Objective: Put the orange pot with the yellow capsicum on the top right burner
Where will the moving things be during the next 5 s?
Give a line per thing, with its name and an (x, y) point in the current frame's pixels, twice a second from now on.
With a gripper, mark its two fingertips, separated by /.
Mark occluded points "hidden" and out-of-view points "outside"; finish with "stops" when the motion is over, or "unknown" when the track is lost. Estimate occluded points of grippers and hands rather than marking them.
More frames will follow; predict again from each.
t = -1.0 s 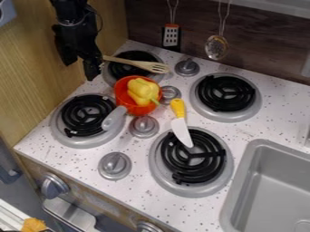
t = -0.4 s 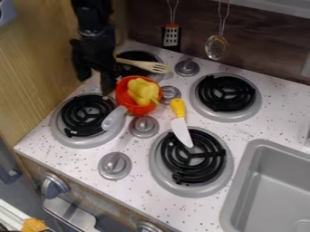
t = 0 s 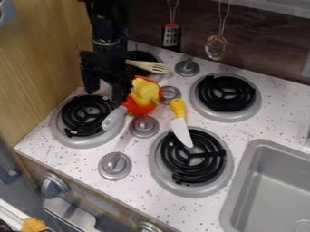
orange pot with grey handle: (134, 99) (134, 99) (134, 99) (133, 100) (131, 98) (132, 93) (150, 89) (178, 87) (211, 84) (226, 87) (229, 89)
yellow capsicum: (143, 92) (143, 92) (143, 92) (143, 92) (141, 91) (140, 86) (159, 83) (187, 81) (220, 80) (234, 82) (234, 83)
black robot gripper: (91, 93)/(117, 106) (93, 110)/(121, 121) (94, 120)/(120, 129) (96, 125)/(116, 134) (96, 127)/(112, 136) (94, 123)/(112, 131) (110, 118)/(127, 127) (135, 114)/(150, 124) (163, 108)/(177, 119) (178, 110)/(192, 121) (180, 109)/(196, 121)

